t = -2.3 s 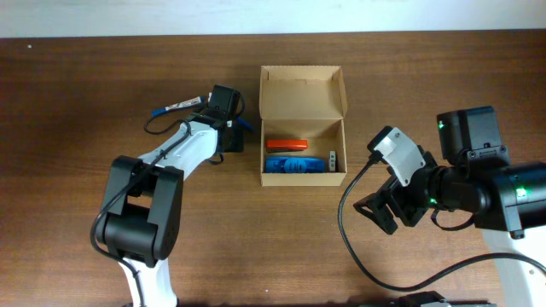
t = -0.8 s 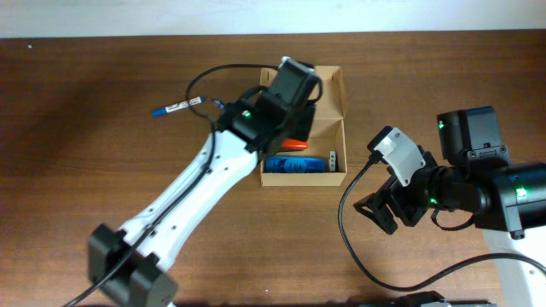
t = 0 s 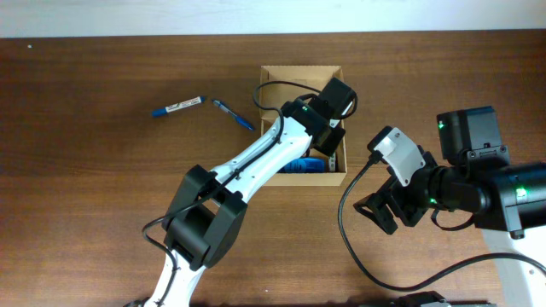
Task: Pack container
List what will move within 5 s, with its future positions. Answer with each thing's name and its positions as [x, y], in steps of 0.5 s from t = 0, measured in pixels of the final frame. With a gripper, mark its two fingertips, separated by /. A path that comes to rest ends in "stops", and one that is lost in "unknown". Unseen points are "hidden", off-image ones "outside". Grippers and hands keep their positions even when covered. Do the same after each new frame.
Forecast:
blue pen: [234, 115] hidden hidden hidden [234, 115] [234, 115] [232, 117] [227, 121] [225, 123] [227, 124] hidden
robot's left gripper: [317, 130]/[333, 139] [317, 134]/[338, 146] [312, 122]/[338, 136] [217, 100]/[246, 90] [215, 115]/[231, 96] [225, 129]/[247, 104] [220, 142]/[242, 119] [219, 132]/[233, 116] [224, 127]/[230, 120] [228, 126]/[229, 125] [241, 82]/[242, 82]

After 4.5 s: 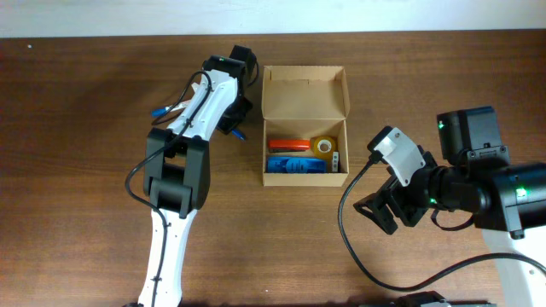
blue pen: [227, 124] hidden hidden hidden [306, 138] stops
robot's left gripper: [228, 126]/[229, 125] [241, 82]/[242, 82] [309, 113]/[309, 114] [307, 130]/[306, 131] [303, 128]/[303, 129] [303, 120]/[304, 136] [228, 73]/[242, 80] [187, 112]/[203, 76] [176, 110]/[172, 80] [181, 125]/[175, 100] [179, 129]/[173, 109]

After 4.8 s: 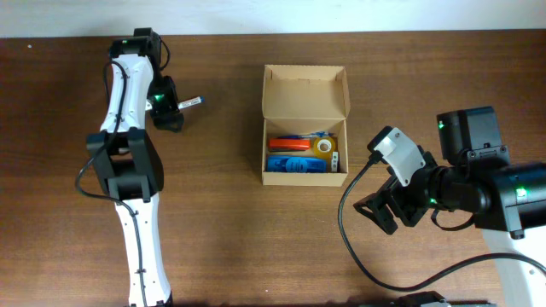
white marker with blue cap: [178, 106] [181, 114] [183, 123] [186, 121] [193, 108] [206, 121] hidden hidden hidden hidden [301, 139]
robot's left gripper: [179, 128]/[171, 104] [177, 128]/[173, 116] [176, 127]/[174, 120] [173, 125]/[173, 122] [177, 95]/[179, 92] [212, 98]/[215, 95] [298, 97]/[300, 100] [318, 129]/[318, 132] [313, 133]/[313, 136] [311, 122]/[312, 145] [279, 92]/[279, 92]

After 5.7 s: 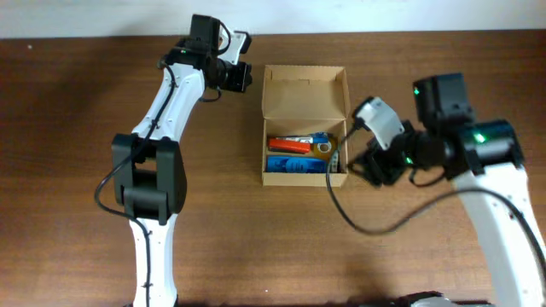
cardboard box with lid: [305, 126] [305, 126] [305, 129] [303, 141] [302, 151] stops
robot's left gripper: [250, 77]/[250, 77] [257, 75]/[257, 75] [266, 83]/[266, 83] [277, 72]/[277, 72] [279, 98]/[279, 98] [273, 109]/[273, 109] [278, 151]/[278, 151] [275, 172]/[275, 172] [241, 184]/[241, 184] [224, 249]/[229, 254] [210, 235]/[244, 270]
robot's right gripper: [350, 171]/[370, 149] [390, 92]/[390, 92] [341, 97]/[341, 97] [329, 76]/[329, 76] [322, 122]/[322, 122] [339, 139]/[339, 139] [335, 155]/[335, 155] [333, 169]/[333, 169] [383, 213]/[383, 213] outside outside/[411, 305]

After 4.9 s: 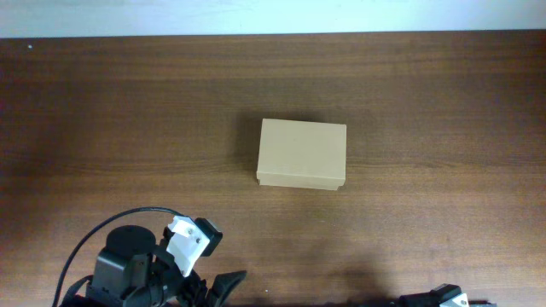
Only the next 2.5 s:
robot's left gripper: [210, 235]/[244, 270] [172, 205]/[217, 231] [179, 214]/[220, 233] stops
robot's right gripper: outside/[411, 305] outside/[411, 305] outside/[410, 305] outside/[410, 305] [369, 234]/[412, 213] [362, 214]/[402, 207]

